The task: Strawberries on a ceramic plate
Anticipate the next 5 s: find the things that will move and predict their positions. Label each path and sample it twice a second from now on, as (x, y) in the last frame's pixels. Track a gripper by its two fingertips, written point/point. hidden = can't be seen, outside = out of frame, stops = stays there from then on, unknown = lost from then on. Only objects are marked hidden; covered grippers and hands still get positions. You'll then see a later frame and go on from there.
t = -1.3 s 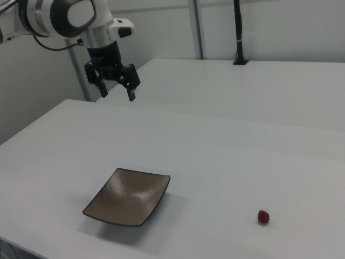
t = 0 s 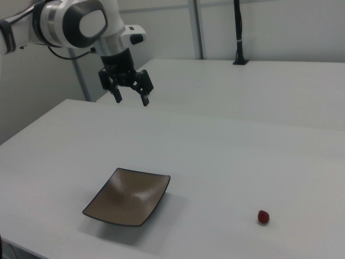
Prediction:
gripper: (145, 104)/(121, 102) (169, 113)/(144, 111) (188, 127)/(163, 124) (207, 146)/(181, 144) (231, 160)/(202, 161) (252, 175)/(221, 178) (270, 192)/(240, 195) (274, 208)/(249, 210) (272, 214)/(252, 216) (267, 215)/(259, 216) (267, 215)/(259, 216)

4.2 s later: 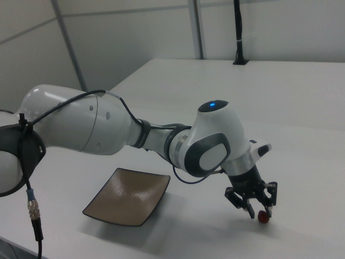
red strawberry: (263, 217) (262, 215) (261, 213) (251, 209) (211, 194) (170, 179) (136, 170) (130, 187) (130, 192) (130, 197) (133, 198)
gripper: (271, 215)/(254, 216) (267, 215)/(259, 216) (267, 215)/(259, 216) (261, 208)/(253, 209) (227, 193)/(218, 192) (178, 172)/(170, 171) (139, 169)/(131, 167) (135, 186)/(127, 185) (136, 194)/(129, 193) (134, 196)/(127, 195) (142, 171)/(117, 165)

